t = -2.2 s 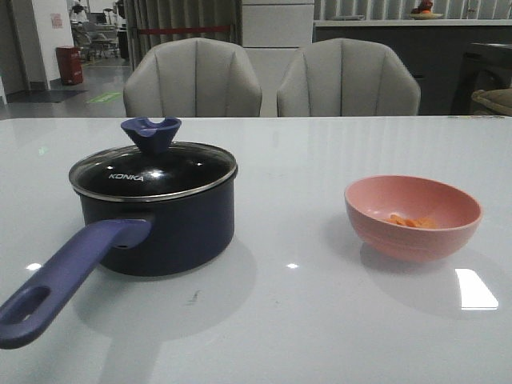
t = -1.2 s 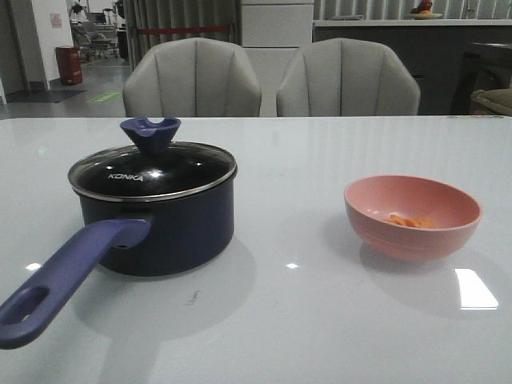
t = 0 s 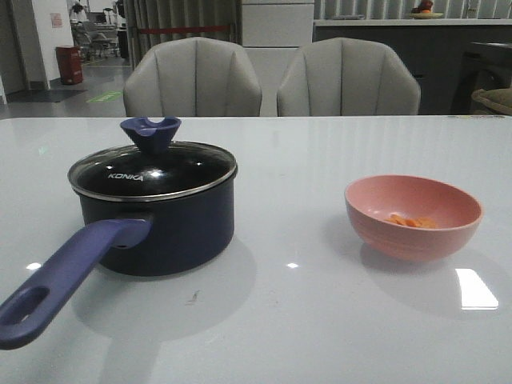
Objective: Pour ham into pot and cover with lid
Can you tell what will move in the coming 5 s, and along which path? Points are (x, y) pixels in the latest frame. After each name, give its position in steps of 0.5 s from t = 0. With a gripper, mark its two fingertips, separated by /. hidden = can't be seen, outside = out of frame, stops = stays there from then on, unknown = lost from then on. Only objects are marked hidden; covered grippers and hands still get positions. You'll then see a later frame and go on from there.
glass lid with blue knob: (153, 166) (153, 166) (153, 166) (153, 166) (153, 166) (153, 166) (151, 165) (124, 140) (98, 116) (29, 95) hidden
left gripper: outside outside outside (91, 88)/(175, 91) (109, 112)/(194, 117) (105, 135)/(190, 133) (115, 148)/(186, 148) (88, 121)/(161, 123) (61, 95)/(137, 98) (0, 77)/(56, 78) outside

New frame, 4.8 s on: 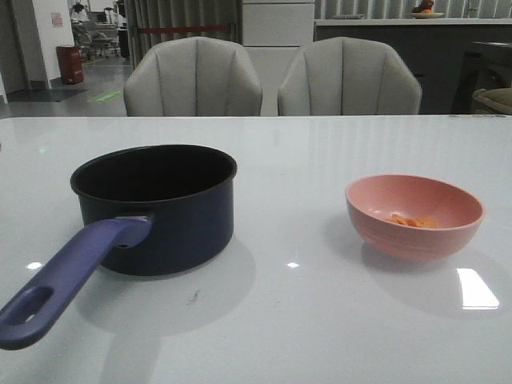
glass lid with blue knob: hidden (5, 215) (11, 233) (15, 239) stops

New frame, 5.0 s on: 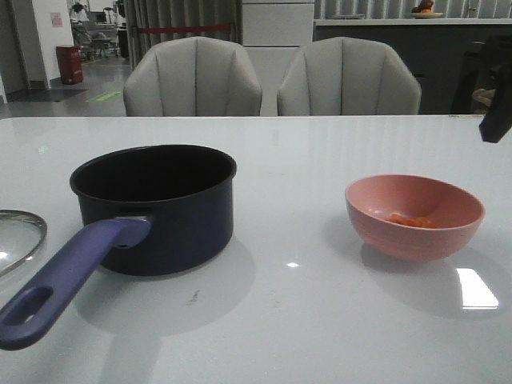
pink bowl: (414, 217) (411, 213) (372, 189) (280, 134) (188, 79) (130, 60) (135, 109) (196, 102) (291, 105) (387, 159) (409, 209)
orange ham slices: (411, 224) (411, 220) (373, 200) (281, 156) (189, 113) (144, 128) hidden hidden hidden hidden hidden
right gripper: (488, 139)/(510, 148) (460, 186)/(484, 192) (402, 190)/(424, 195) (299, 130)/(319, 136) (196, 70)/(213, 77) (150, 75)/(166, 81) (161, 147)/(177, 151) (222, 125)/(241, 130) (327, 110)/(349, 114) (425, 162)/(449, 164) (428, 190)/(468, 193)

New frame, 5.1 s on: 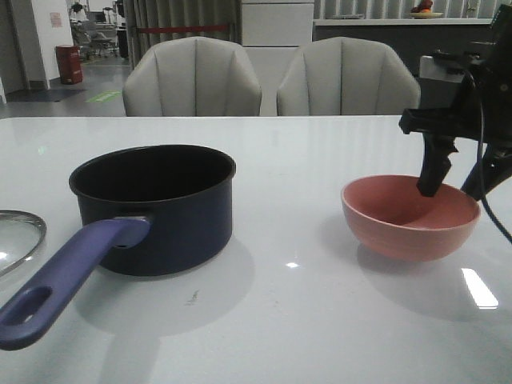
glass lid with blue knob: (16, 239) (16, 239) (16, 239) (16, 239) (16, 239) (16, 239) (16, 239) (16, 239) (16, 239) (16, 239) (16, 227)
right gripper: (426, 194)/(469, 197) (449, 83)/(492, 86) outside outside outside outside outside outside outside outside outside

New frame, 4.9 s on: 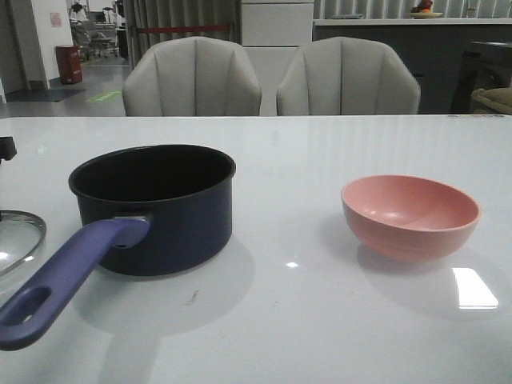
glass lid with blue knob: (16, 239) (16, 184) (54, 103) (130, 142) (150, 146) (155, 145) (147, 149) (149, 158) stops
left gripper: (0, 216)/(0, 220) (0, 166)/(0, 170) (20, 82)/(81, 84) (98, 118)/(156, 125) (122, 124)/(177, 132) (126, 122)/(182, 131) (117, 126)/(174, 135) (121, 135)/(178, 144) (123, 141)/(181, 152) (119, 136)/(182, 150) (107, 107)/(171, 118)

